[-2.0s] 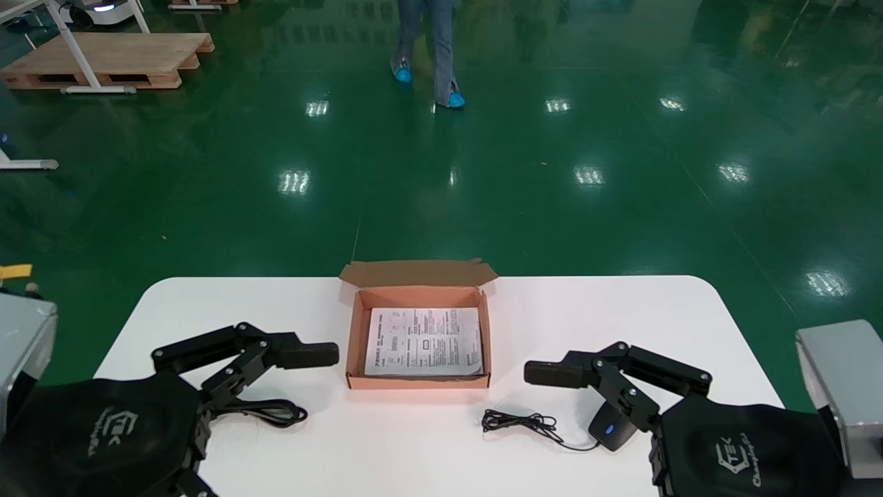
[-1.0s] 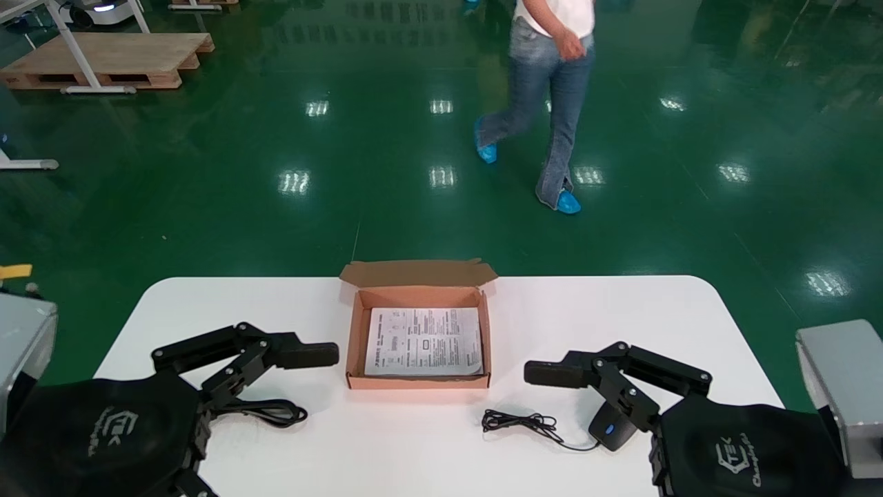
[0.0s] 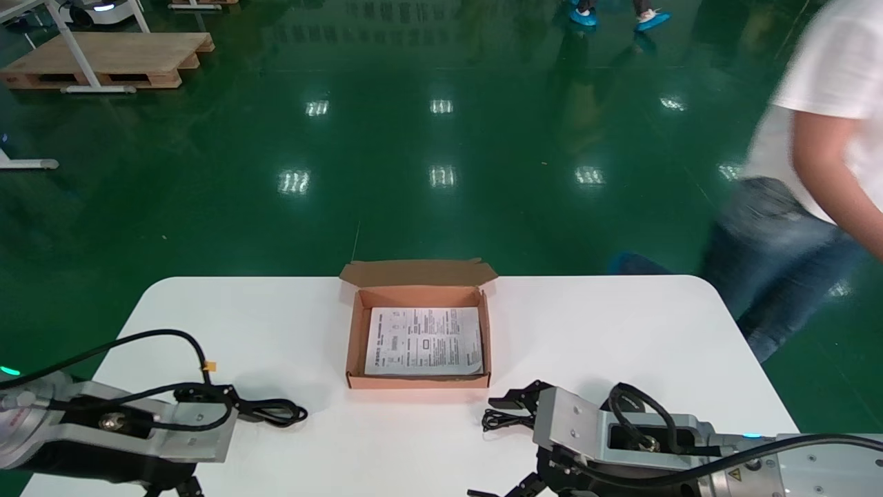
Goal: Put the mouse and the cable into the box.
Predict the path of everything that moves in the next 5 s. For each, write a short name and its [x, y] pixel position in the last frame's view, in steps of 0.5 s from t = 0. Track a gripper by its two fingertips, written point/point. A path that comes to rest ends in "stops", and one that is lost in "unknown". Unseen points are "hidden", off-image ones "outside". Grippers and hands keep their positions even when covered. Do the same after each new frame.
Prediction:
black power cable: [244, 411] [244, 411] [244, 411] [244, 411] [244, 411] [244, 411] [244, 411] [245, 411] [246, 409] [249, 391] [278, 330]
black wired mouse: [617, 421] [617, 421] [617, 421] [617, 421] [617, 421] [617, 421] [617, 421] [617, 421] [616, 421] [616, 421] [613, 379]
robot's left gripper: outside/[253, 434] [231, 435]/[249, 377] [241, 422]/[257, 370] [242, 427]/[257, 375] [242, 427]/[258, 375] [242, 427]/[258, 375] [242, 426]/[258, 375] [243, 424]/[256, 383] [247, 417]/[253, 396] [245, 407]/[248, 400] [285, 335]/[285, 329]
robot's right gripper: [480, 491]/[494, 419] [479, 474]/[496, 407] [488, 459]/[507, 394] [492, 461]/[509, 399] [500, 454]/[515, 401] [511, 444]/[525, 394] [512, 444]/[526, 395] [511, 438]/[521, 400] [511, 427]/[516, 409] [518, 419]/[520, 413] [578, 329]/[580, 325]

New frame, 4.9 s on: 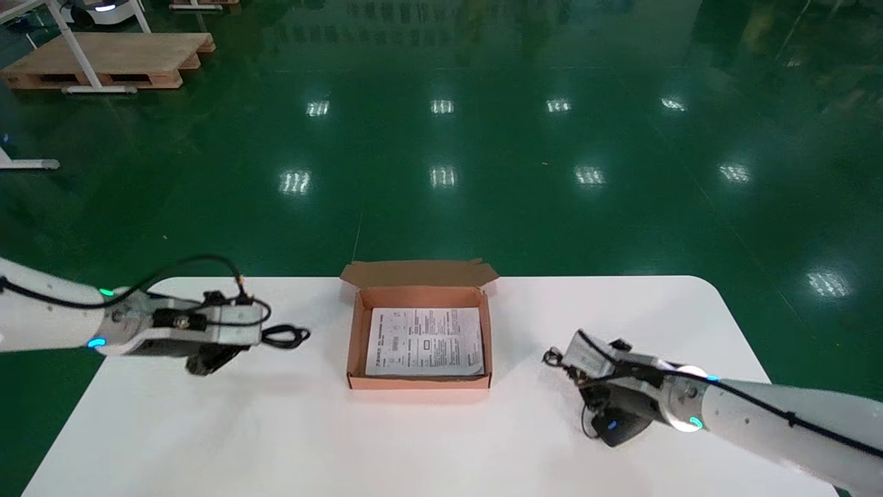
black power cable: [250, 337] [391, 303] [415, 300] [422, 322] [419, 325] [415, 323] [432, 344] stops
black wired mouse: [622, 420] [576, 216] [653, 278] [587, 265] [591, 274] [596, 287] [568, 261] [629, 301] [544, 315] [459, 330] [391, 343]
robot's left gripper: [265, 352]/[266, 346] [386, 309]/[386, 303] [422, 310]/[422, 303] [421, 318]/[423, 313] [417, 319]/[419, 314] [416, 321]/[419, 315] [404, 315]/[409, 299] [295, 235]/[284, 200] [255, 222]/[233, 177] stops
robot's right gripper: [565, 360]/[567, 356] [609, 207]/[612, 205] [614, 187]/[618, 184] [613, 189]/[617, 186] [613, 189]/[617, 186] [613, 189]/[617, 186] [610, 190]/[614, 187] [586, 201]/[590, 197] [462, 222]/[465, 218] [340, 287]/[342, 282] [339, 276]/[341, 271]

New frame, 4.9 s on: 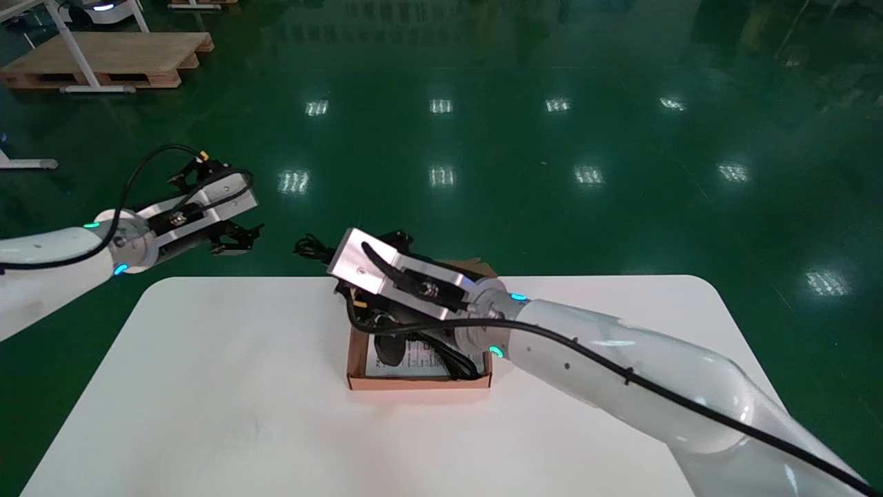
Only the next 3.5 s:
black wired mouse: [390, 341] [395, 349] [400, 357] stops
robot's left gripper: [255, 224]/[231, 177] [254, 225]/[231, 178] [254, 225]/[231, 178] [254, 225]/[231, 178] [269, 240]/[244, 195] [310, 274]/[281, 229] [340, 306]/[312, 255] [347, 370]/[328, 295]
robot's right gripper: [336, 272]/[339, 268] [367, 290]/[369, 285] [382, 291]/[385, 286] [390, 312]/[400, 295] [413, 355]/[437, 319] [436, 384]/[467, 332] [476, 428]/[499, 350] outside/[537, 389]

